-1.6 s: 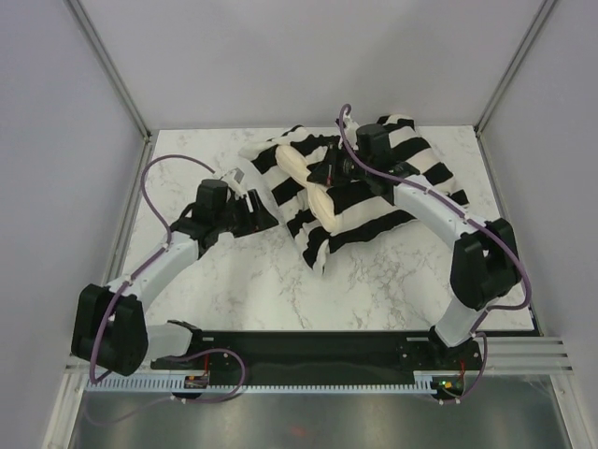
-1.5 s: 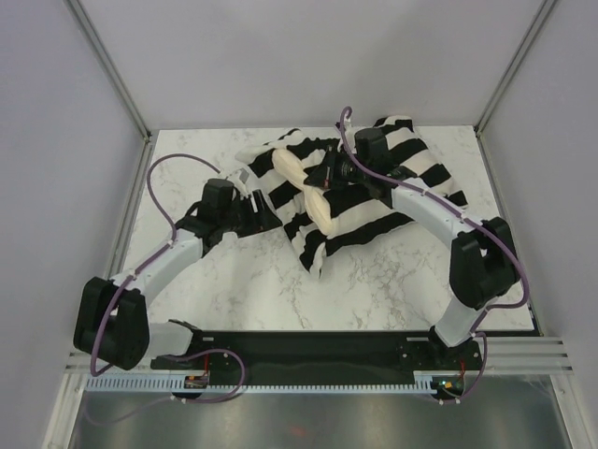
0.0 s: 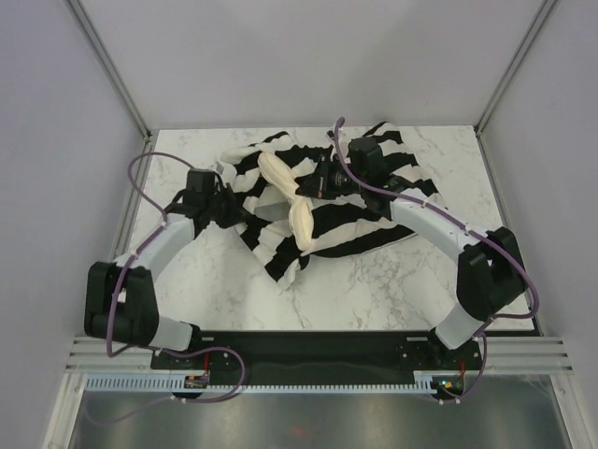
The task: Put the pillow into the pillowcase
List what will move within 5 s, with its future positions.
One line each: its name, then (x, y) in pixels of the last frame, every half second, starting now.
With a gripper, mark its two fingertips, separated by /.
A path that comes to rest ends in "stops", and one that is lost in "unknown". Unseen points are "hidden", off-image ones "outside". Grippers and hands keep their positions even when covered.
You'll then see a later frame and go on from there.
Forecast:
black-and-white striped pillowcase: (333, 197) (339, 204) (345, 210) (346, 217) (355, 226) (359, 229) (357, 228) (354, 227) (354, 218) stops
cream pillow: (333, 193) (338, 203) (343, 212) (345, 219) (352, 227) (354, 230) (353, 229) (352, 227) (351, 218) stops
robot's left gripper: (251, 217)/(251, 217) (243, 221)/(243, 221) (240, 209)/(240, 209) (246, 197)/(246, 197) (247, 246)/(257, 243) (250, 228)/(269, 228) (263, 235)/(263, 235) (279, 206)/(282, 206) (255, 233)/(273, 228) (239, 249)/(261, 239) (262, 260)/(283, 250)
robot's right gripper: (298, 191)/(298, 191) (289, 227)/(289, 227) (301, 240)/(301, 240) (299, 246)/(299, 246) (308, 259)/(308, 259) (309, 262)/(309, 262) (309, 262)/(309, 262) (294, 249)/(294, 249) (296, 226)/(312, 215) (304, 263)/(319, 250) (308, 252)/(308, 252)

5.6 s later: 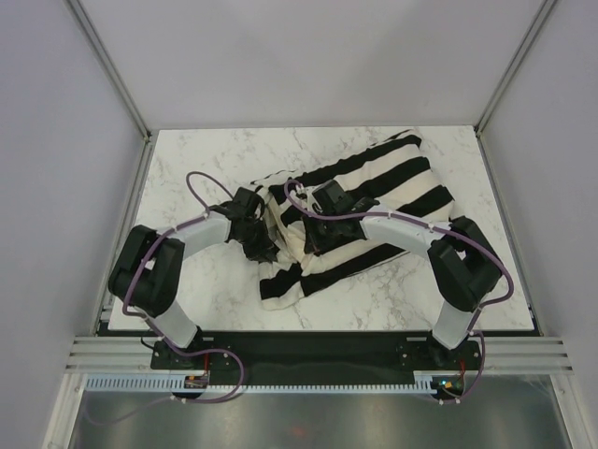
black-and-white striped pillowcase: (352, 217) (350, 214) (349, 212) (348, 216) (344, 221) (346, 223) (344, 221) (345, 219) (345, 221) (340, 226) (336, 229)
robot's left gripper: (276, 260)/(276, 260) (282, 254)/(282, 254) (293, 249)/(293, 249) (298, 245)/(298, 245) (283, 248)/(283, 248) (300, 234)/(300, 234) (297, 242)/(297, 242) (295, 232)/(300, 227) (226, 211)/(240, 202) (253, 191)/(265, 177) (247, 194)/(267, 200)
robot's right gripper: (306, 251)/(306, 251) (296, 243)/(296, 243) (289, 239)/(290, 239) (278, 247)/(278, 247) (305, 244)/(305, 244) (299, 244)/(299, 244) (288, 251)/(288, 251) (300, 250)/(300, 250) (291, 272)/(291, 272) (261, 271)/(267, 266) (353, 234)/(368, 215)

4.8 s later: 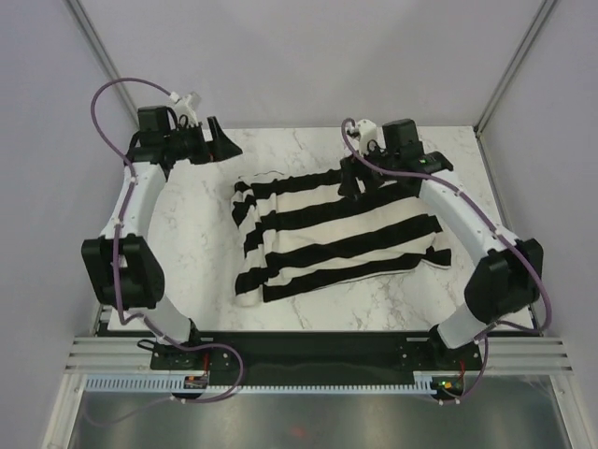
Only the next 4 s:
black-and-white striped pillowcase: (336, 229) (336, 229) (331, 197) (331, 196) (333, 196) (344, 196) (365, 206) (354, 228) (350, 226)
robot's left gripper: (222, 154)/(243, 152) (266, 241)/(285, 248) (214, 186)/(238, 197) (221, 230)/(236, 249) (238, 228)/(248, 247) (232, 220)/(232, 220) (219, 185)/(219, 185) (232, 169)/(236, 171) (208, 158)/(234, 164)
robot's right gripper: (337, 193)/(355, 180) (380, 268)/(394, 250) (416, 231)/(440, 210) (434, 257)/(451, 234) (423, 223)/(430, 213) (464, 203)/(464, 203) (535, 145)/(535, 145) (455, 131)/(456, 131) (462, 134)/(494, 127)

